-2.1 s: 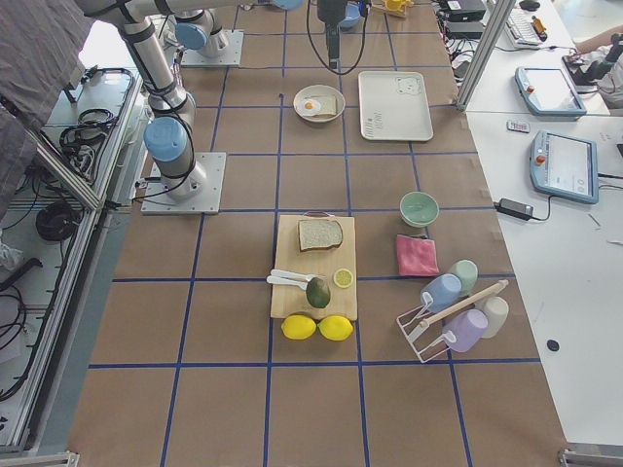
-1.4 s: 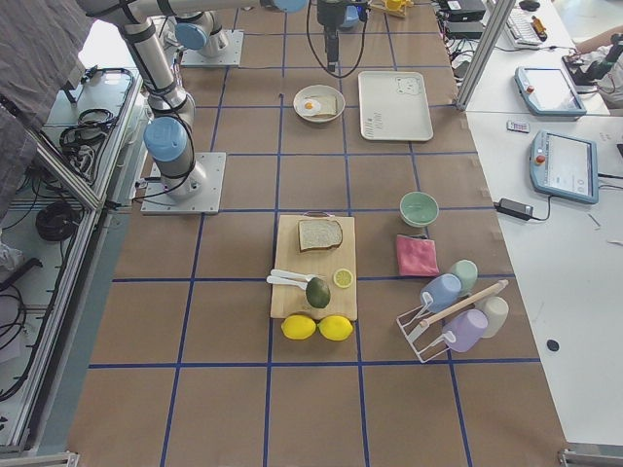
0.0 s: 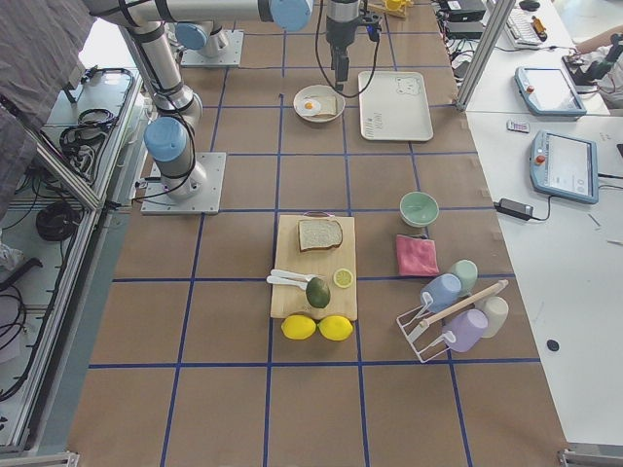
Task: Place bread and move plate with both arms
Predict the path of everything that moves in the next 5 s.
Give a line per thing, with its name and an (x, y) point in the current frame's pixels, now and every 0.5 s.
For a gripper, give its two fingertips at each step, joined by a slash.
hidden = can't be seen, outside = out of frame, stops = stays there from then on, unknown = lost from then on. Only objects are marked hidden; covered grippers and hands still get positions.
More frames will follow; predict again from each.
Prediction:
robot's right gripper: (335, 69)/(339, 88) (339, 103)/(343, 127) (340, 142)/(343, 168) (330, 192)/(334, 219) (325, 216)/(330, 243) (325, 223)/(329, 248) (323, 225)/(327, 250) (321, 230)/(324, 250) (319, 239)/(320, 246) (318, 242)/(319, 246) (322, 233)/(323, 237)

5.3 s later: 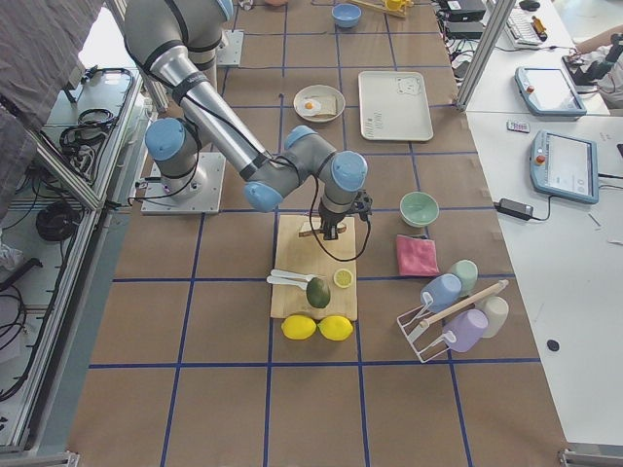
plain bread slice: (321, 227) (321, 213) (321, 164) (321, 110) (321, 94) stops
robot's left gripper: outside outside outside outside outside outside outside outside outside outside (324, 3)/(324, 15)
robot's right gripper: (323, 227)/(324, 231) (324, 208)/(325, 211) (332, 151)/(333, 155) (330, 92)/(330, 95) (319, 84)/(319, 87) (314, 88)/(315, 91) (317, 93)/(318, 96) (319, 95)/(320, 99) (319, 88)/(324, 104) (339, 87)/(346, 108) (349, 69)/(357, 89)

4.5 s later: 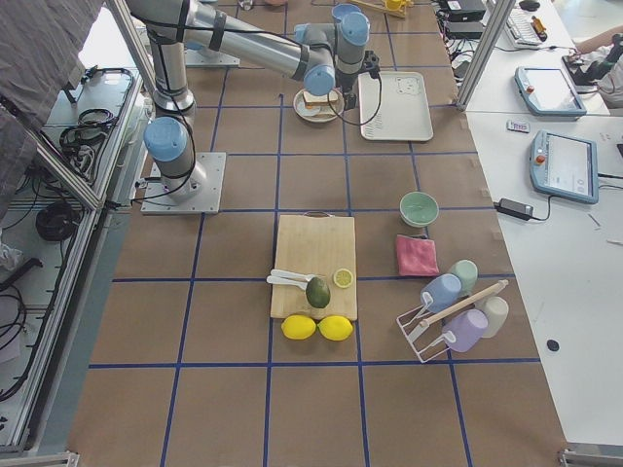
plain bread slice: (320, 98) (320, 98) (320, 98) (321, 96) (321, 94) (322, 93) (324, 93) (331, 87) (348, 81) (366, 82) (376, 88)
round cream plate: (319, 103) (319, 103) (319, 103) (320, 102) (320, 100) (321, 98) (323, 98) (331, 92) (350, 86) (367, 88) (377, 94)
bread slice with fried egg: (319, 106) (319, 106) (319, 106) (320, 104) (320, 102) (321, 101) (323, 101) (332, 95) (350, 89) (368, 90) (378, 97)
robot's left gripper: outside (324, 1)/(324, 13) (320, 46)/(323, 57) (314, 71)/(317, 80) (314, 80)/(318, 88) (315, 87)/(316, 88) (319, 83)/(320, 84) (325, 76)/(325, 76) (350, 69)/(351, 69) (376, 77)/(376, 77) (379, 82)/(380, 82)
robot's right gripper: (338, 87)/(345, 108) (349, 70)/(357, 90) (346, 55)/(353, 75) (345, 58)/(348, 78) (345, 58)/(348, 78) (345, 58)/(348, 79) (345, 58)/(348, 79) (345, 59)/(348, 80) stops

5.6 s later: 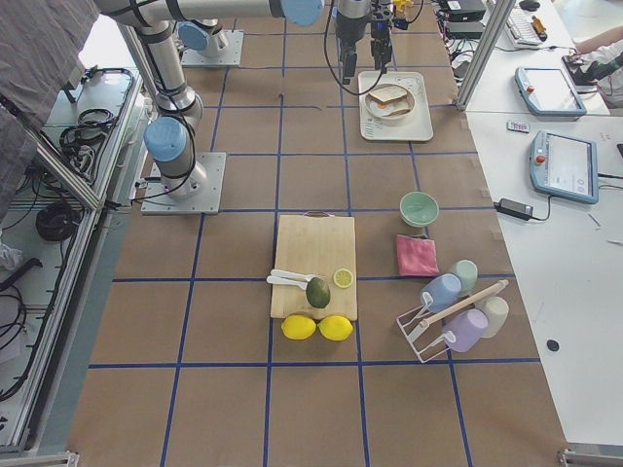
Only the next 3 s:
robot's left gripper: (377, 63)/(384, 67) (350, 19)/(358, 25) outside outside stops

